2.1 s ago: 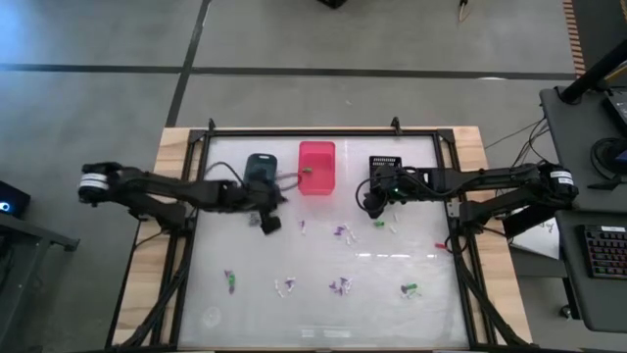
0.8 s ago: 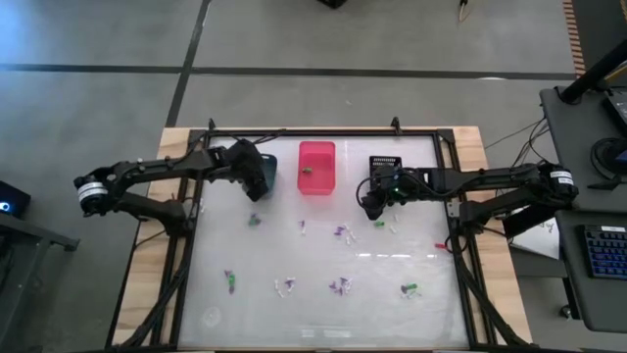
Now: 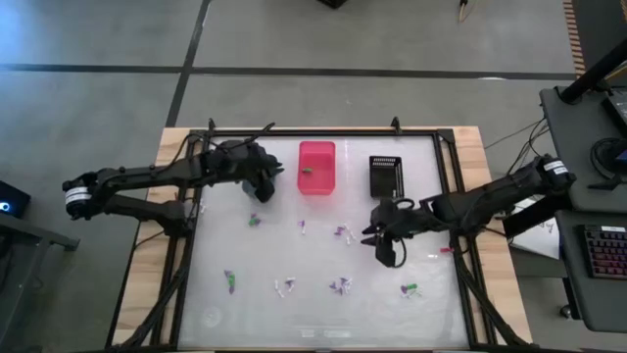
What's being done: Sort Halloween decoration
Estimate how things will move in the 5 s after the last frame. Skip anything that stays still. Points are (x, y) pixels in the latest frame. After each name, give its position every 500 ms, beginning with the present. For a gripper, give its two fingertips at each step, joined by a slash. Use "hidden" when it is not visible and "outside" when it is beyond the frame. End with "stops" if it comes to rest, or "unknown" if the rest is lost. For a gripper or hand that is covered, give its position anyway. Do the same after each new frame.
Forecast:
purple toy spider: (344, 280) (344, 280) (344, 280) (344, 280) (344, 280) (343, 280) (329, 260) (315, 239) (296, 199) hidden (265, 181)
robot's left gripper: (282, 166)/(284, 169) (285, 166)/(286, 169) (285, 166)/(286, 169) (285, 166)/(286, 169) (285, 166)/(286, 169) (285, 166)/(286, 169) (285, 166)/(286, 169) (287, 163)/(289, 166) (275, 147)/(277, 151) (254, 150)/(255, 154) (253, 155)/(254, 159)
robot's right gripper: (362, 242)/(363, 235) (351, 255)/(352, 247) (345, 271)/(345, 263) (345, 283)/(345, 275) (342, 283)/(343, 275) (341, 280)/(341, 278) (339, 274)/(339, 274) (313, 236)/(313, 236) (282, 187)/(282, 187) (260, 177)/(260, 177) (259, 178)/(262, 174)

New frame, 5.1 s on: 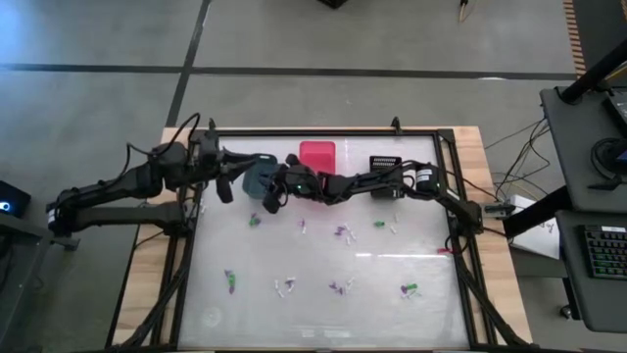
robot's left gripper: (254, 159)/(255, 162) (253, 188)/(254, 190) (248, 228)/(250, 230) (236, 270)/(239, 271) (231, 275)/(237, 278) (229, 276)/(235, 280) (230, 277)/(236, 281) (231, 278)/(236, 281) (233, 279)/(234, 279) (243, 271)/(243, 271) (263, 248)/(263, 249)
robot's right gripper: (260, 179)/(263, 174) (291, 191)/(293, 186) (316, 197)/(317, 193) (319, 202)/(320, 197) (319, 203)/(320, 199) (319, 204)/(320, 200) (319, 204)/(320, 200) (319, 204)/(320, 200) (320, 205)/(321, 201) (323, 204)/(323, 200) (345, 209)/(346, 204)

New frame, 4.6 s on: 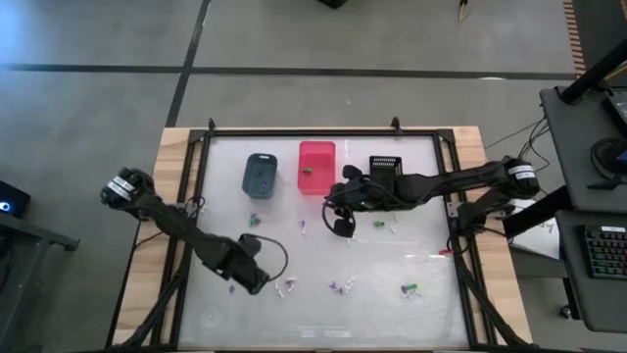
green toy finger: hidden hidden (335, 186) hidden hidden (325, 172) stops
robot's left gripper: (247, 267)/(247, 267) (273, 243)/(273, 243) (325, 197)/(325, 197) (324, 160)/(325, 160) (310, 156)/(310, 157) (310, 156)/(313, 160) (316, 162)/(318, 167) (307, 173)/(308, 179) stops
robot's right gripper: (326, 204)/(326, 200) (351, 209)/(352, 204) (364, 207)/(365, 203) (362, 205)/(362, 201) (361, 200)/(362, 196) (358, 202)/(360, 199) (359, 213)/(361, 210) (372, 226)/(374, 225) (392, 230)/(395, 229) stops

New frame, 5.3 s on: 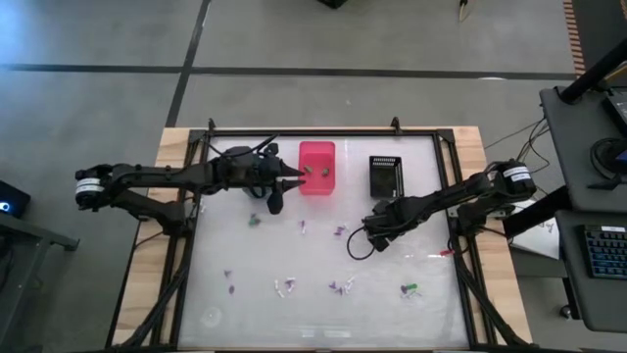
robot's left gripper: (305, 175)/(305, 181) (305, 175)/(306, 180) (306, 179)/(306, 185) (307, 196)/(307, 201) (301, 209)/(301, 214) (274, 233)/(276, 237) (232, 262)/(235, 266) (226, 263)/(230, 269) (222, 269)/(227, 277) (224, 272)/(225, 275) (228, 273)/(228, 273)
robot's right gripper: (390, 230)/(392, 227) (390, 230)/(390, 229) (391, 231)/(391, 231) (387, 172)/(387, 172) (391, 165)/(396, 163) (378, 168)/(383, 165) (368, 174)/(373, 171) stops

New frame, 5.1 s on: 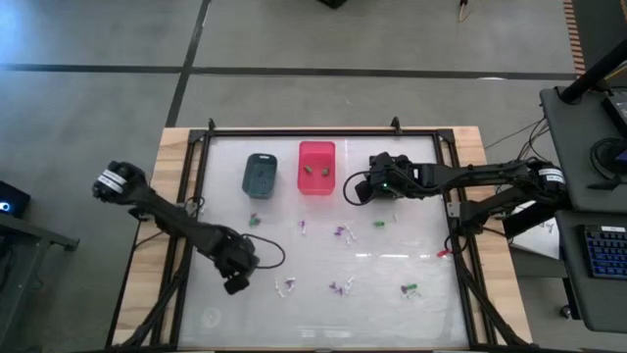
robot's left gripper: (232, 270)/(232, 270) (260, 221)/(260, 221) (257, 169)/(257, 169) (257, 170)/(260, 174) (268, 162)/(271, 166) (289, 175)/(291, 180) (295, 174)/(296, 179) stops
robot's right gripper: (365, 175)/(369, 173) (365, 175)/(369, 173) (365, 175)/(369, 173) (362, 177)/(366, 174) (349, 203)/(351, 201) (354, 224)/(356, 222) (387, 223)/(390, 222) (398, 215)/(401, 214) (395, 217)/(398, 215) stops

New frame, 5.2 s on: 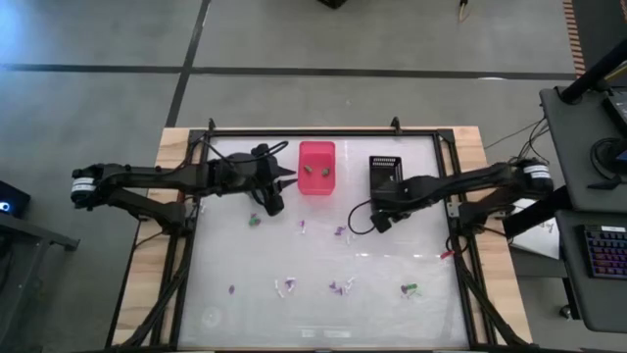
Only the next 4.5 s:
robot's left gripper: (295, 174)/(297, 179) (297, 183)/(298, 189) (295, 201)/(296, 206) (294, 212)/(294, 218) (292, 214)/(292, 220) (292, 223)/(292, 230) (299, 223)/(299, 232) (300, 220)/(300, 227) (300, 220)/(300, 220) (301, 218)/(301, 218)
robot's right gripper: (393, 213)/(393, 213) (379, 174)/(379, 174) (386, 164)/(386, 164) (383, 164)/(389, 161) (371, 182)/(377, 177) (359, 196)/(364, 191) stops

